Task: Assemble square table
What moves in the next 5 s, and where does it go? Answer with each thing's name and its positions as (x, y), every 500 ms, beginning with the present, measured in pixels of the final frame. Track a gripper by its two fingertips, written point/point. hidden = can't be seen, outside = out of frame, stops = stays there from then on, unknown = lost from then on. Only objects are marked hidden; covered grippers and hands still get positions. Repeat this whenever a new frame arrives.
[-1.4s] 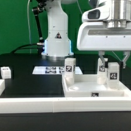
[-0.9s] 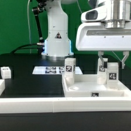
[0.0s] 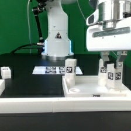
white table leg with tags: (115, 77) (114, 77) (114, 77) (113, 78) (112, 78) stops
gripper: (109, 67)/(117, 68) (107, 68)/(115, 69) (102, 68)/(122, 69) (100, 68)/(124, 69) (98, 68)/(123, 69) (97, 65)/(121, 67) (98, 64)/(122, 66) (101, 68)/(127, 68) (102, 68)/(128, 68) (101, 68)/(126, 68) (100, 69)/(124, 68)

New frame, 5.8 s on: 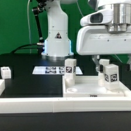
white table leg with tags: (111, 78) (113, 78) (114, 78) (113, 78) (114, 78) (114, 78) (116, 78) stops
gripper: (102, 71)/(125, 70) (106, 71)/(120, 71) (108, 71)/(119, 71) (109, 71)/(120, 71) (111, 71)/(119, 72) (113, 71)/(118, 72) (111, 70)/(120, 73) (105, 71)/(125, 74) (104, 72)/(128, 73) (103, 72)/(128, 73) (106, 72)/(127, 72)

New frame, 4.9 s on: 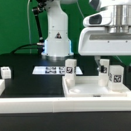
gripper: (103, 72)/(128, 72) (110, 72)/(121, 72) (110, 72)/(121, 73) (112, 72)/(119, 73) (116, 72)/(119, 73) (115, 71)/(120, 74) (111, 71)/(128, 74) (108, 71)/(130, 73) (106, 71)/outside (104, 71)/(129, 72) (110, 71)/(121, 72)

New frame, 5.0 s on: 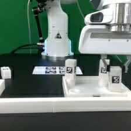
gripper: (110, 71)/(121, 72) (110, 71)/(121, 72) (112, 71)/(120, 72) (113, 71)/(117, 72) (113, 71)/(116, 73) (108, 71)/(125, 74) (105, 73)/(128, 75) (103, 73)/(128, 75) (104, 73)/(128, 74) (110, 73)/(121, 74) (109, 73)/(118, 74)

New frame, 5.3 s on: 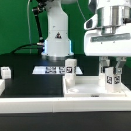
white table leg with tags: (113, 80) (115, 80) (116, 80) (116, 80) (116, 80) (116, 80) (116, 80) (114, 80) (114, 80) (115, 80) (115, 80)
gripper: (108, 73)/(116, 74) (112, 73)/(116, 74) (114, 72)/(116, 74) (112, 72)/(117, 75) (108, 75)/(125, 78) (106, 75)/(128, 78) (102, 74)/(127, 76) (103, 74)/(127, 76) (109, 75)/(120, 76) (110, 74)/(119, 76) (109, 74)/(115, 76)

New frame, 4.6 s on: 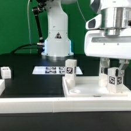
white table leg with tags: (115, 80) (115, 80) (114, 81) stops
gripper: (109, 74)/(118, 76) (110, 75)/(115, 76) (111, 74)/(111, 76) (111, 74)/(110, 76) (108, 65)/(116, 67) (99, 59)/(111, 60) (84, 59)/(104, 61) (75, 59)/(97, 60) (72, 60)/(95, 60) (49, 61)/(73, 61) (45, 61)/(66, 61)

